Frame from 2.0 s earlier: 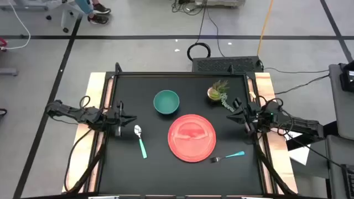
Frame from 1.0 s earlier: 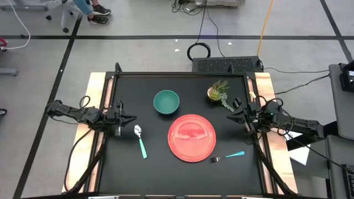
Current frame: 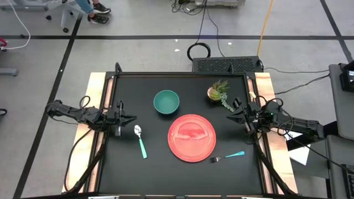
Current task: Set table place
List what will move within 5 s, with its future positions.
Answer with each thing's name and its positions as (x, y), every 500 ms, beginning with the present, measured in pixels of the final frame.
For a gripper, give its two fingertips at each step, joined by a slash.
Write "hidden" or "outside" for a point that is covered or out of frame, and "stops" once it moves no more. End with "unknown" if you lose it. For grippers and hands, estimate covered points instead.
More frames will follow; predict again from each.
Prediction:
left gripper: (137, 118)/(137, 116) (137, 118)/(137, 116) (137, 118)/(137, 116) (137, 118)/(137, 116) (135, 117)/(135, 115) (132, 113)/(132, 111) (129, 105)/(129, 104) (126, 90)/(125, 88) (136, 83)/(135, 82) (148, 83)/(148, 81) (152, 84)/(151, 82)

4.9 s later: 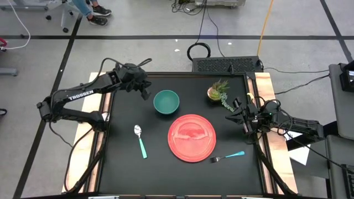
left gripper: (151, 84)/(150, 82) (155, 85)/(154, 83) (160, 84)/(159, 82) (164, 83)/(162, 82) (163, 90)/(160, 87) (164, 92)/(158, 87) stops

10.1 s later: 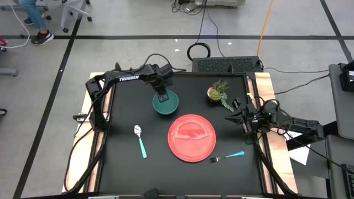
teal bowl: (165, 102) (166, 103) (166, 104) (166, 104) (166, 102) (166, 102) (167, 104) (169, 108) (170, 111) stops
left gripper: (160, 94)/(158, 92) (161, 95)/(158, 92) (161, 95)/(159, 93) (161, 95)/(159, 93) (160, 93)/(158, 91) (161, 93)/(159, 91) (161, 95)/(159, 93) (163, 99)/(161, 97) (165, 102)/(163, 99) stops

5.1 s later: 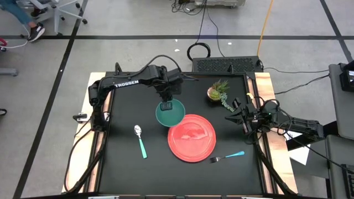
teal bowl: (170, 113) (174, 119) (179, 126) (179, 129) (181, 131) stops
left gripper: (165, 103)/(163, 101) (169, 108)/(166, 106) (174, 116)/(172, 113) (175, 118)/(173, 116) (177, 120)/(175, 118) (179, 122)/(177, 120) stops

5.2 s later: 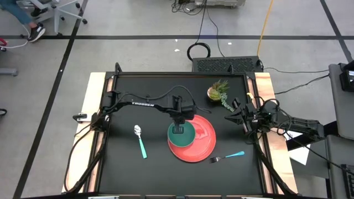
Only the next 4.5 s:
left gripper: (178, 123)/(176, 121) (178, 123)/(176, 121) (179, 124)/(175, 120) (180, 125)/(174, 119) (181, 125)/(174, 119) (181, 123)/(174, 116) (182, 119)/(174, 112) (180, 114)/(173, 108) (169, 111)/(168, 105) (160, 110)/(159, 103)

